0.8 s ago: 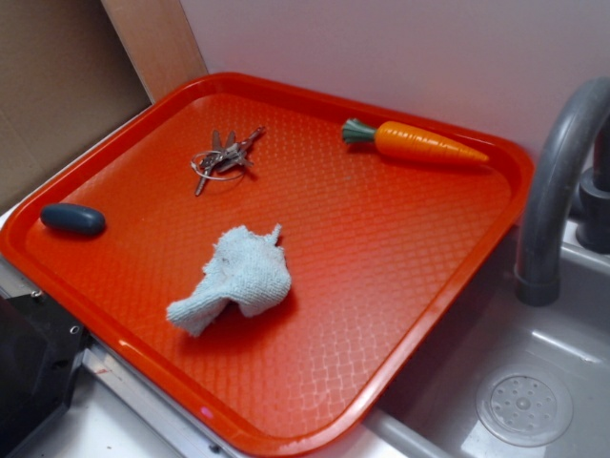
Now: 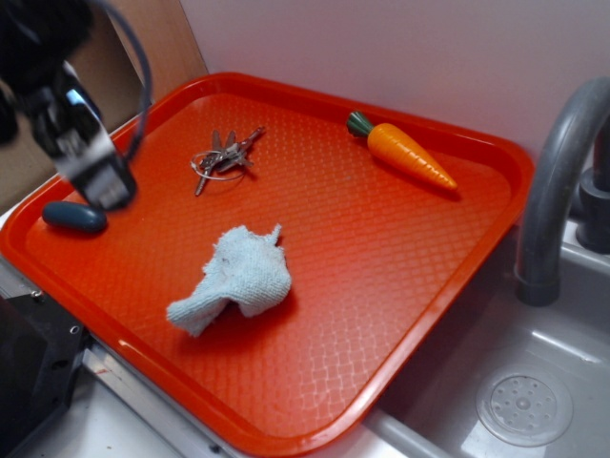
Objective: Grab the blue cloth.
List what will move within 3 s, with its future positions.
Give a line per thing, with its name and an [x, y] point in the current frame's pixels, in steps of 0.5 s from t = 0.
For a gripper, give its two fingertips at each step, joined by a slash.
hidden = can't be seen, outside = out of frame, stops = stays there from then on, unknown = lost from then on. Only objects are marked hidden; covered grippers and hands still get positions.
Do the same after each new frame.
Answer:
light blue cloth: [235, 279] [238, 280] [241, 281] [249, 282] [259, 270] [238, 237] [226, 218]
robot's right gripper: [99, 120]/[125, 170] [190, 242]/[196, 309] [237, 277]/[229, 344] [241, 298]/[230, 375] [262, 273]/[266, 334] [227, 212]/[235, 233] [215, 199]/[221, 212]

